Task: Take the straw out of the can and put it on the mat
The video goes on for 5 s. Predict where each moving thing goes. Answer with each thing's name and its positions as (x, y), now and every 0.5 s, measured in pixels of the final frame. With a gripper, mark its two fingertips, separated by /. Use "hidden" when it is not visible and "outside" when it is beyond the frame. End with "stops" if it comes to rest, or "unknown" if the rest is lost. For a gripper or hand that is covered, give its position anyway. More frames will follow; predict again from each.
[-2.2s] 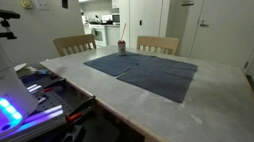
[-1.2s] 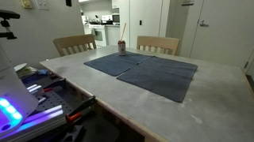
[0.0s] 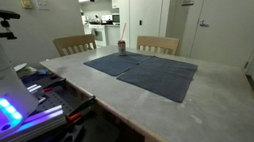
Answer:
gripper: outside/(93, 1) outside/(98, 5) (115, 0)/(105, 5) outside/(104, 4) (118, 5)/(107, 6) (123, 12)/(112, 13) (127, 17)/(116, 18) (129, 21)/(118, 22) (129, 23)/(119, 24) (129, 26)/(120, 27) (127, 28)/(123, 28)

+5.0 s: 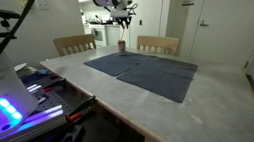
orange straw: (122, 36) (123, 36) (123, 36) (122, 35) (121, 35) (122, 34) (123, 31) (123, 30) (123, 28) (120, 26) (117, 27)
gripper: (127, 28)/(123, 28) (126, 28)/(125, 28) (126, 28)/(125, 28) (125, 26)/(124, 26) (125, 26)/(124, 26) (126, 24)/(125, 24) (127, 20)/(126, 20) (127, 18)/(126, 17) (128, 17)/(127, 17) (127, 15)/(126, 14) (125, 18)/(124, 18)

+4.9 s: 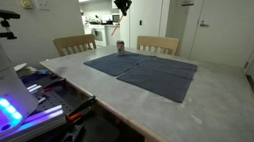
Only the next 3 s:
orange straw: (118, 24) (116, 35) (116, 43) (118, 49) (119, 54) (120, 58) (121, 61)
gripper: (125, 15)/(124, 15) (126, 29)/(125, 28) (125, 37)/(124, 36) (127, 44)/(126, 44) (128, 50)/(127, 50) (130, 53)/(129, 53) (130, 49)/(125, 48)

